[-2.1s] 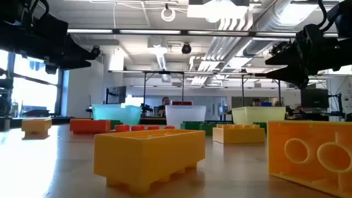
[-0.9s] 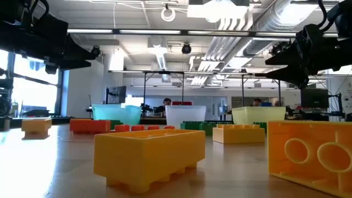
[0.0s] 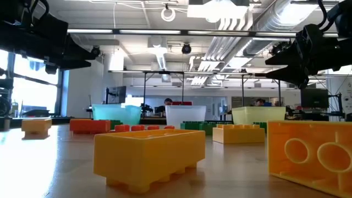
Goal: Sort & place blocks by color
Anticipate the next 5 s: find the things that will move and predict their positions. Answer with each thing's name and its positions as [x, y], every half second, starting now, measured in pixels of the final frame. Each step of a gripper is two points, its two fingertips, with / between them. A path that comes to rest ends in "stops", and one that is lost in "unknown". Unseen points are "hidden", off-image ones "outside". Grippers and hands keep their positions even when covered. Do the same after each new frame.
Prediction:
robot's right gripper: [265, 64]/[265, 76] [265, 64]/[265, 76] [265, 64]/[265, 76] [265, 64]/[265, 76] [263, 62]/[265, 76] [266, 27]/[264, 46] [270, 2]/[268, 21] [258, 25]/[262, 38] [250, 54]/[254, 61] [252, 90]/[252, 92] [257, 112]/[256, 111]

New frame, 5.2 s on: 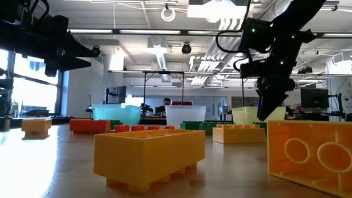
green block: [267, 128] [267, 128] [260, 120] [244, 98] [242, 84] [252, 87] [256, 93] [260, 103] hidden hidden hidden
robot's left gripper: [92, 64]/[96, 57] [92, 64]/[96, 57] [93, 60]/[97, 51] [95, 30]/[98, 22] [102, 40]/[103, 36] [105, 70]/[103, 65] [97, 87]/[93, 81] [89, 96]/[83, 92] [81, 97]/[71, 92] [82, 113]/[71, 112] [82, 125]/[73, 127]
robot's right gripper: [261, 122]/[259, 119] [269, 138]/[266, 134] [265, 132]/[266, 131] [237, 98]/[240, 97] [238, 86]/[243, 85] [247, 91]/[253, 92] [250, 92]/[257, 93] [257, 106]/[264, 107] [252, 110]/[260, 110] [241, 101]/[251, 104] [236, 94]/[245, 97]

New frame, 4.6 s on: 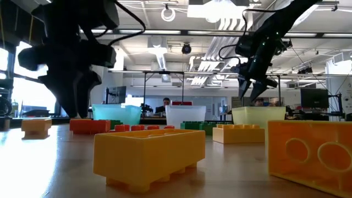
red block: [90, 127] [94, 120] [98, 114] [115, 91] [119, 84] [122, 80] [133, 86] [154, 112] [163, 122] stops
robot's left gripper: [83, 118]/[73, 119] [82, 123]/[72, 124] [93, 113]/[85, 116] [111, 92]/[111, 94] [121, 79]/[123, 82] [118, 82]/[121, 85] [133, 73]/[137, 74] [146, 58]/[151, 59] [152, 73]/[156, 75] [155, 92]/[162, 93] [159, 99]/[161, 102]
robot's right gripper: [239, 99]/[249, 101] [237, 94]/[246, 97] [237, 95]/[246, 98] [237, 95]/[246, 98] [237, 94]/[246, 98] [221, 85]/[230, 91] [193, 61]/[201, 69] [188, 50]/[195, 60] [192, 53]/[198, 62] [194, 57]/[200, 66] [195, 58]/[201, 67]

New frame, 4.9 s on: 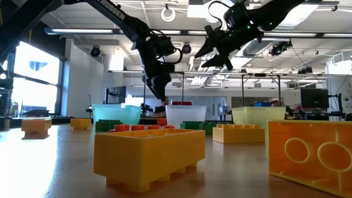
red block: [163, 122] [163, 122] [163, 122] [162, 122] [161, 122] [154, 122] [149, 123] [148, 124] stops
robot's left gripper: [159, 99]/[163, 102] [160, 103]/[161, 103] [162, 110]/[162, 110] [162, 118]/[162, 118] [162, 121]/[162, 121] [152, 125]/[152, 125] [147, 123]/[147, 123] [147, 123]/[147, 123] [146, 123]/[146, 123] [156, 107]/[159, 107] [151, 98]/[157, 98]
robot's right gripper: [195, 58]/[201, 66] [195, 59]/[201, 68] [195, 60]/[201, 68] [195, 60]/[201, 68] [195, 60]/[201, 68] [195, 60]/[201, 68] [195, 60]/[201, 68] [196, 60]/[202, 69] [197, 64]/[204, 72] [201, 69]/[207, 77] [207, 62]/[212, 69]

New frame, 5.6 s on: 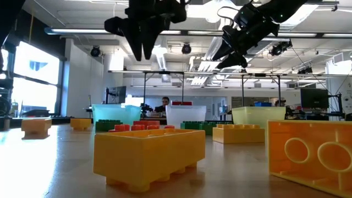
red block: [146, 125] [146, 125] [146, 125] [146, 125] [146, 125] [144, 125] [141, 124] [144, 92] [137, 72] [122, 74] [116, 81]
robot's left gripper: [138, 61]/[145, 60] [138, 65]/[154, 62] [148, 90]/[165, 91] [145, 109]/[161, 112] [142, 113]/[159, 117] [136, 127]/[152, 133] [142, 127]/[149, 130] [154, 94]/[159, 95] [133, 69]/[136, 70] [120, 76]/[123, 76] [112, 86]/[115, 87]
robot's right gripper: [213, 61]/[217, 68] [214, 62]/[218, 69] [215, 64]/[220, 71] [216, 64]/[220, 71] [216, 65]/[221, 72] [217, 65]/[221, 72] [217, 66]/[221, 73] [224, 71]/[229, 79] [224, 67]/[228, 77] [226, 57]/[230, 70] [228, 56]/[233, 69]

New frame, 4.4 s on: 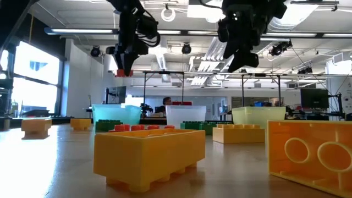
red block: [123, 73] [117, 77] [114, 98] hidden hidden hidden hidden hidden hidden hidden hidden
yellow block: [239, 134] [239, 134] [239, 134] [239, 134] [239, 134] [239, 134] [239, 134] [239, 134] [239, 134] [238, 133] [228, 116]
robot's left gripper: [122, 75]/[125, 75] [116, 80]/[119, 80] [113, 100]/[116, 101] [112, 100]/[118, 102] [116, 99]/[122, 99] [121, 68]/[127, 65] [109, 61]/[115, 57] [107, 63]/[112, 59] [108, 61]/[115, 58] [108, 61]/[114, 58] [113, 57]/[120, 53]
robot's right gripper: [225, 59]/[229, 72] [228, 55]/[233, 69] [228, 56]/[233, 69] [229, 53]/[234, 67] [231, 53]/[235, 67] [234, 50]/[236, 65] [249, 41]/[242, 58] [261, 65]/[244, 76] [253, 109]/[232, 116] [255, 146]/[235, 145] [243, 131]/[237, 133]

